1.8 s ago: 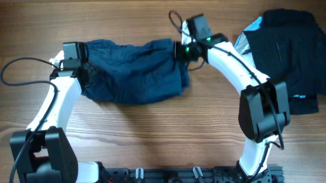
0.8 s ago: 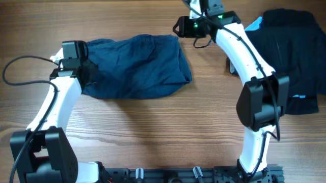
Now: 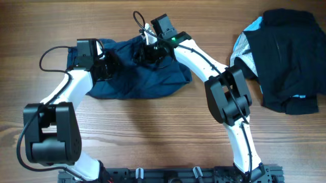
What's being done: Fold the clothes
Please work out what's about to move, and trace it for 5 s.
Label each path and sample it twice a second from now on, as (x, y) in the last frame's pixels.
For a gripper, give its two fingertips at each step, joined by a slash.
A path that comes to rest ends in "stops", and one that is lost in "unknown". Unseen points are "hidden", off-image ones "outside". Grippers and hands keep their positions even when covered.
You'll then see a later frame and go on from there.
robot's left gripper: (120, 62)/(120, 62) (110, 70)/(110, 70) (75, 76)/(75, 76) (63, 82)/(70, 72) (69, 97)/(84, 76) (72, 95)/(90, 78) (95, 81)/(110, 73) (98, 75)/(111, 67) (76, 65)/(76, 65) (59, 81)/(67, 71) (71, 80)/(80, 68)
robot's right gripper: (134, 60)/(134, 60) (141, 68)/(141, 68) (167, 59)/(167, 59) (167, 51)/(175, 54) (175, 56)/(194, 61) (182, 70)/(192, 71) (180, 68)/(188, 69) (175, 62)/(175, 62) (179, 65)/(179, 65) stops

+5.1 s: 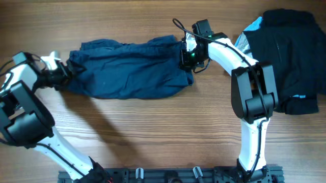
dark blue shorts: (131, 69) (139, 68) (149, 66) (161, 65) (161, 65) (161, 66) (163, 65) (167, 63) (169, 65) stops
robot's left gripper: (78, 79)/(87, 69) (90, 79)/(90, 79) (117, 57)/(117, 57) (167, 68)/(167, 68) (162, 58)/(181, 66) (117, 40)/(141, 38) (108, 48)/(130, 43) (110, 52)/(130, 46) (122, 50)/(135, 47) (154, 48)/(154, 48) (154, 52)/(154, 52)
robot's right gripper: (180, 67)/(180, 67) (180, 67)/(180, 67) (180, 68)/(180, 68) (180, 68)/(180, 68) (188, 53)/(192, 54) (180, 53)/(191, 54) (174, 66)/(175, 66) (193, 56)/(193, 56) (203, 59)/(203, 59) (172, 64)/(172, 64) (171, 74)/(171, 74)

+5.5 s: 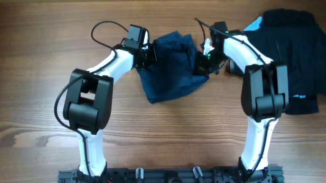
dark blue shorts: (172, 67) (148, 63) (124, 58) (119, 57) (118, 57) (114, 56) (97, 49) (72, 44) (57, 42) (55, 41) (54, 41)
robot's left gripper: (154, 57)/(154, 57) (113, 54)/(113, 54) (93, 58)/(102, 50) (122, 50)/(137, 53) (134, 61)/(150, 70) (134, 69)/(139, 71) (129, 58)/(129, 58) (83, 47)/(83, 47) (76, 47)/(77, 47) (68, 41)/(81, 37) (57, 38)/(84, 32)
robot's right gripper: (195, 73)/(195, 73) (204, 70)/(204, 70) (184, 69)/(192, 71) (183, 66)/(195, 69) (194, 63)/(207, 68) (194, 63)/(207, 67) (194, 62)/(207, 66) (194, 62)/(207, 66) (194, 62)/(207, 67) (193, 62)/(206, 67) (197, 46)/(212, 51)

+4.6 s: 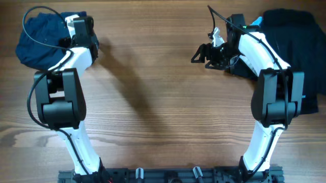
robot's left gripper: (65, 42)/(85, 36) (56, 37)/(84, 31) (81, 61)/(114, 62) (80, 65)/(113, 66) (75, 70)/(109, 72) (65, 86)/(98, 90) (82, 90)/(110, 94) (86, 92)/(112, 95) (92, 97)/(116, 98) stops
robot's right gripper: (193, 61)/(206, 66) (199, 39)/(218, 43) (250, 17)/(281, 29) (259, 17)/(292, 31) (259, 17)/(291, 31) (259, 18)/(291, 31) (259, 18)/(291, 31) (259, 18)/(291, 31) (259, 18)/(291, 31) (259, 18)/(291, 31) (260, 20)/(291, 34)

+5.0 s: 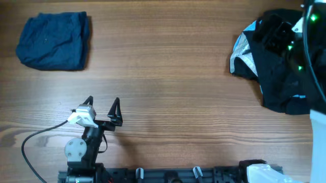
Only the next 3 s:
robot's right gripper: (261, 18)/(291, 34) (242, 60)/(270, 60) (224, 93)/(250, 86) (224, 97)/(250, 91) stops

